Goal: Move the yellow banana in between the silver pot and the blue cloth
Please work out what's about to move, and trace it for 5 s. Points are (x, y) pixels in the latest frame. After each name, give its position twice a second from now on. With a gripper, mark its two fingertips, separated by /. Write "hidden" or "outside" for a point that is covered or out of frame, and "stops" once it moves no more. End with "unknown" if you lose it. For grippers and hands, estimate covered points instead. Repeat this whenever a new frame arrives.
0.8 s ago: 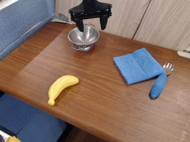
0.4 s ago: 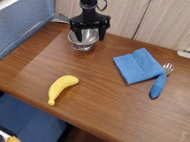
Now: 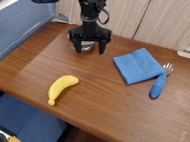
yellow banana: (61, 86) (61, 86) (61, 86) (61, 86) (67, 80) (72, 74) (83, 57) (98, 50) (112, 46) (113, 47) (114, 47)
black robot gripper: (79, 53)/(101, 54) (64, 65)/(85, 70) (49, 78)/(70, 86) (53, 84)/(71, 94) (60, 79)/(76, 87) (67, 74)/(80, 80) (78, 57)/(90, 63) (93, 51)/(105, 56) (107, 47)/(117, 51) (108, 49)/(119, 53) (106, 49)/(120, 54)

